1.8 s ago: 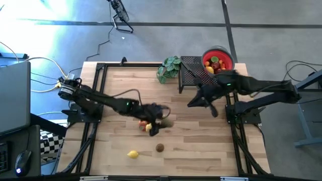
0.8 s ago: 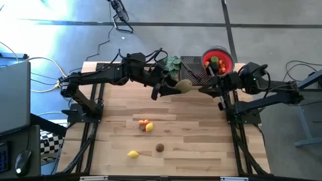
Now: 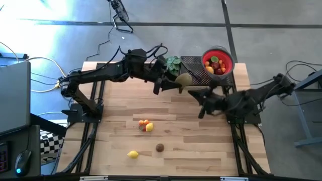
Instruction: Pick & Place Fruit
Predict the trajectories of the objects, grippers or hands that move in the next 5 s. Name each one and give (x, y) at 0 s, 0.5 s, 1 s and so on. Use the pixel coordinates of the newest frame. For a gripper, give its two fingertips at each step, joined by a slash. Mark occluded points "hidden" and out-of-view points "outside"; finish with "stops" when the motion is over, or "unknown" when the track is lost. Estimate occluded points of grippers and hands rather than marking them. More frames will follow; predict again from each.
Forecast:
olive green kiwi: (184, 80) (184, 79) (184, 79) (183, 79) (183, 80) (183, 82) (183, 86) stops
robot's left gripper: (182, 80)/(181, 86) (182, 79)/(181, 84) (182, 79)/(181, 84) (182, 79)/(181, 84) (182, 79)/(181, 86) (182, 83)/(179, 91) stops
robot's right gripper: (189, 91)/(189, 91) (187, 87)/(189, 84) (184, 91)/(193, 77) (184, 90)/(193, 77) (195, 87)/(206, 73) (191, 98)/(193, 82) (183, 96)/(185, 80) (180, 95)/(181, 79) (180, 92)/(181, 81) stops

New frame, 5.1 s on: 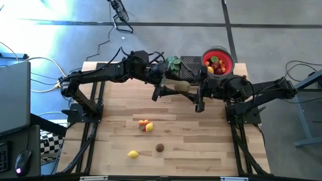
olive green kiwi: (182, 86) (182, 85) (190, 75) (204, 62) (207, 56) hidden hidden hidden (210, 59) stops
robot's left gripper: (182, 79)/(179, 92) (180, 80)/(178, 92) (177, 76)/(176, 89) (161, 79)/(160, 92) (150, 84)/(149, 97) stops
robot's right gripper: (180, 92)/(181, 81) (179, 89)/(181, 79) (185, 79)/(190, 70) (199, 64)/(206, 58) (204, 55)/(212, 52) (202, 56)/(210, 54) (207, 58)/(215, 56) (206, 58)/(217, 53) (196, 68)/(203, 62) (189, 82)/(191, 78) (179, 88)/(180, 84)

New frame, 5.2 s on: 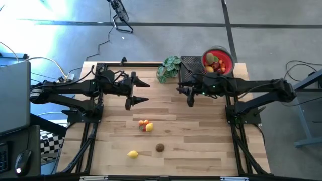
robot's left gripper: (150, 87)/(149, 99) (150, 87)/(149, 99) (150, 88)/(149, 100) (146, 90)/(144, 102) (139, 91)/(137, 103) (137, 92)/(135, 104) (130, 94)/(127, 106) stops
robot's right gripper: (176, 88)/(178, 84) (176, 88)/(177, 84) (176, 88)/(177, 84) (172, 91)/(173, 87) (171, 92)/(172, 88) (171, 93)/(172, 89) (170, 97)/(171, 92) (167, 106)/(166, 101) (163, 113)/(161, 108) (161, 118)/(161, 114) (164, 118)/(164, 115)

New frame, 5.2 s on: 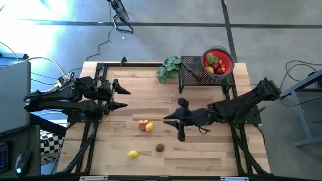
robot's right gripper: (164, 121)/(164, 118) (158, 134)/(158, 134) (157, 138)/(157, 138) (160, 139)/(160, 139) (161, 138)/(161, 138) (160, 141)/(162, 132) (160, 142)/(161, 131) (160, 140)/(161, 130) (158, 145)/(159, 136) (156, 150)/(157, 141) (158, 150)/(158, 141)

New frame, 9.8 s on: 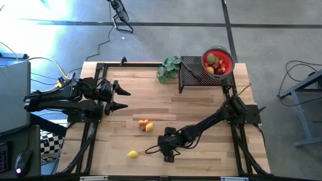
brown round fruit: hidden (162, 146) (165, 129) (169, 112) (174, 97) (184, 79) hidden hidden hidden hidden hidden
robot's left gripper: (131, 95)/(128, 106) (131, 95)/(128, 106) (131, 95)/(128, 106) (131, 95)/(128, 106) (130, 86)/(131, 97) (130, 86)/(131, 96) (129, 83)/(131, 93) (127, 78)/(131, 89) (125, 76)/(130, 86) stops
robot's right gripper: (161, 152)/(162, 144) (160, 149)/(161, 141) (161, 139)/(162, 131) (168, 118)/(171, 109) (169, 97)/(174, 90) (182, 78)/(189, 73) (193, 58)/(202, 56) (202, 55)/(211, 54) (207, 61)/(215, 60) (209, 64)/(217, 64) (208, 63)/(220, 62)

